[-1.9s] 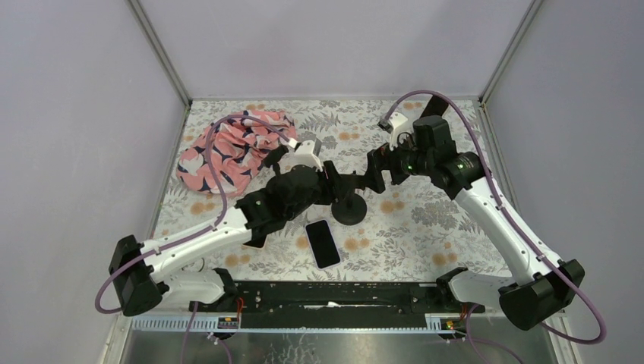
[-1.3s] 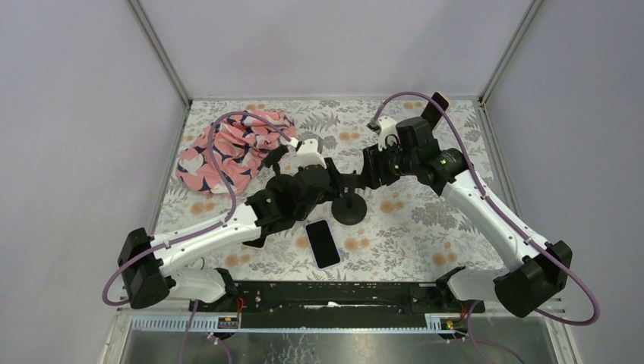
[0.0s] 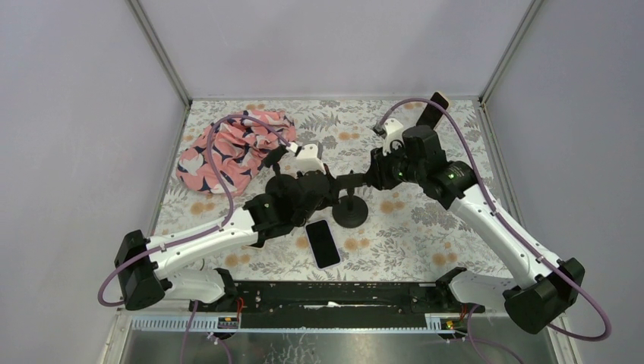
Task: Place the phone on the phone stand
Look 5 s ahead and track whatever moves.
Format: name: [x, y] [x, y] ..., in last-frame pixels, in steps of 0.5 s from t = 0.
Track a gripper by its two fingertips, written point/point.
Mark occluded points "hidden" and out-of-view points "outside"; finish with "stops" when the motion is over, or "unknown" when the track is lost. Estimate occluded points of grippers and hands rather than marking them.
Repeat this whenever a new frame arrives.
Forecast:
black phone with lilac case: [323, 243] [323, 243] [323, 243] [323, 243] [323, 243] [323, 243] [323, 243] [323, 243] [320, 246] [335, 234] [350, 209]
robot's left gripper: [338, 182]/[338, 182] [342, 184]/[342, 184] [339, 182]/[348, 182] [318, 184]/[342, 189] [301, 241]/[326, 234] [310, 249]/[336, 241] [312, 249]/[336, 241] [313, 249]/[335, 243] [310, 251]/[332, 245] [327, 238]/[349, 230] [344, 208]/[367, 203]
robot's right gripper: [366, 177]/[372, 174] [362, 181]/[368, 177] [375, 186]/[392, 167] [381, 229]/[385, 203] [378, 233]/[382, 209] [380, 231]/[386, 206] [380, 230]/[387, 206] [380, 230]/[387, 206] [379, 233]/[383, 209] [372, 236]/[373, 215] [377, 237]/[377, 211]

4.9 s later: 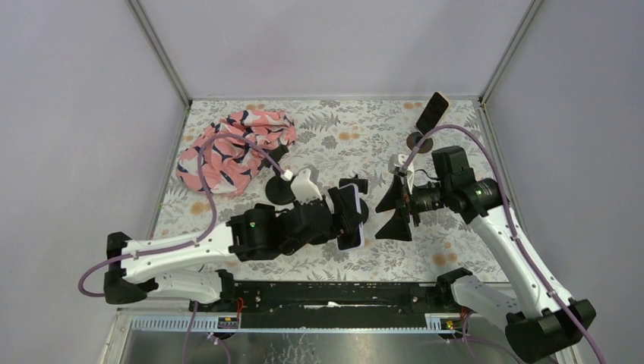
black phone with lilac case: [347, 216] [358, 184] [365, 162] [365, 160] [364, 163] [364, 166] [364, 168] [367, 170] [359, 168] [352, 168] [359, 180]
robot's left gripper: [339, 223]/[362, 217] [356, 184]/[383, 183] [353, 168]/[380, 164] [356, 168]/[381, 165] [328, 161]/[353, 162] [343, 158]/[352, 169] [360, 156]/[362, 160] [362, 153]/[362, 154] [358, 143]/[358, 144] [349, 146]/[349, 147] [363, 163]/[362, 164]
robot's right gripper: [375, 235]/[375, 210] [373, 223]/[374, 199] [364, 204]/[369, 192] [369, 188]/[369, 187] [367, 194]/[368, 193] [367, 195]/[367, 194] [366, 195]/[366, 194] [368, 199]/[368, 197] [374, 208]/[374, 185] [388, 198]/[401, 181] [385, 196]/[397, 180]

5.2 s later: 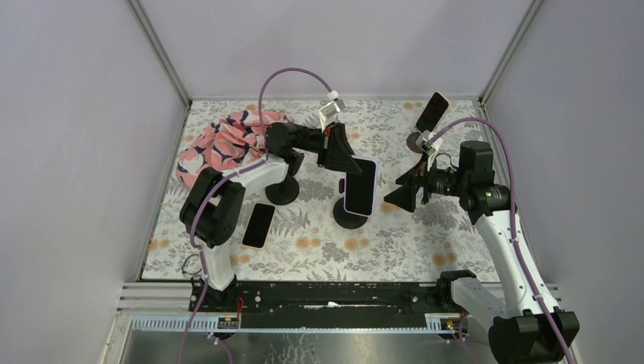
black phone with lilac case: [360, 187] [359, 187] [357, 183] [357, 184] [357, 181] [333, 183] [331, 184] [351, 185] [366, 187] [365, 184] [366, 197]
robot's left gripper: [362, 165]/[362, 166] [361, 165]/[360, 166] [359, 161]/[358, 162] [358, 162]/[358, 163] [359, 160]/[358, 161] [330, 165]/[330, 167] [330, 167]/[329, 168] [350, 166]/[350, 167] [367, 167]/[366, 169] [365, 164]/[364, 165] [367, 176]/[367, 177]
robot's right gripper: [384, 198]/[395, 181] [384, 199]/[394, 182] [383, 200]/[393, 182] [384, 200]/[393, 182] [384, 195]/[395, 178] [368, 194]/[380, 180] [359, 187]/[371, 178] [362, 184]/[368, 180] [363, 184]/[369, 181] [367, 186]/[371, 183] [365, 189]/[369, 186]

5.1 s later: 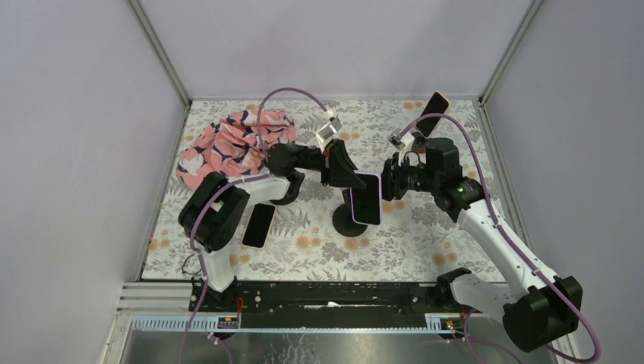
black phone with lilac case: [366, 198] [360, 196] [359, 196] [356, 192] [355, 189] [354, 186] [353, 185] [351, 183] stops
black clamp phone stand with round base: [351, 211] [349, 212] [349, 211] [348, 207] [347, 206] [347, 204] [346, 203] stops
robot's left gripper: [366, 178]/[366, 179] [359, 176]/[358, 177] [355, 175]/[355, 176] [351, 174]/[351, 175] [349, 172]/[349, 173] [345, 173]/[346, 174] [343, 172]/[344, 173] stops
robot's right gripper: [365, 190]/[368, 187] [364, 190]/[367, 187] [365, 190]/[368, 187] [366, 185]/[370, 181] [367, 181]/[370, 178] [365, 178]/[368, 176] [365, 174]/[367, 172] [362, 172]/[364, 170] stops

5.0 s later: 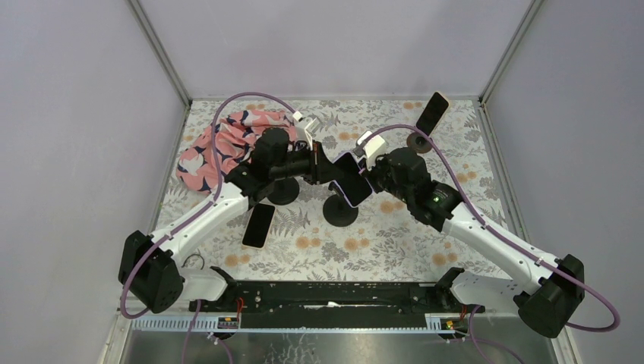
robot's left gripper: [341, 171]/[342, 171] [341, 171]/[342, 172] [342, 171]/[343, 171] [344, 171]/[345, 171] [344, 171]/[345, 171] [344, 171]/[346, 171] [345, 171]/[346, 171] [343, 170]/[344, 170] [340, 170]/[344, 170] [328, 171]/[343, 170] [324, 170]/[341, 169]
robot's right gripper: [364, 167]/[366, 166] [365, 167]/[367, 166] [365, 166]/[366, 165] [366, 166]/[367, 164] [366, 166]/[367, 165] [366, 166]/[368, 165] [368, 167]/[369, 165] [377, 165]/[377, 165] [380, 166]/[382, 163] [377, 174]/[382, 169] [373, 178]/[379, 172]

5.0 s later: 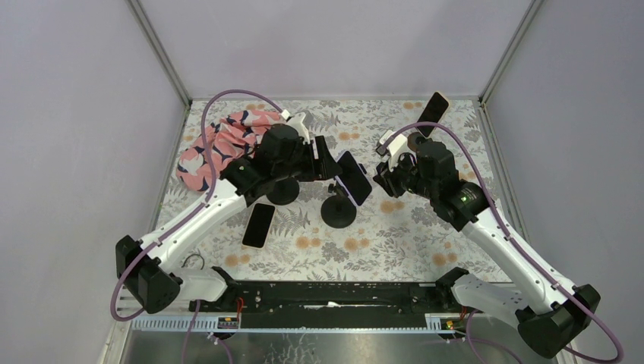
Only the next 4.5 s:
robot's left gripper: [324, 169]/[341, 168] [324, 169]/[341, 168] [318, 174]/[335, 174] [315, 192]/[332, 194] [328, 193]/[345, 196] [336, 191]/[353, 192] [338, 190]/[352, 190] [345, 186]/[351, 186] [344, 183]/[350, 184] [332, 181]/[336, 183]

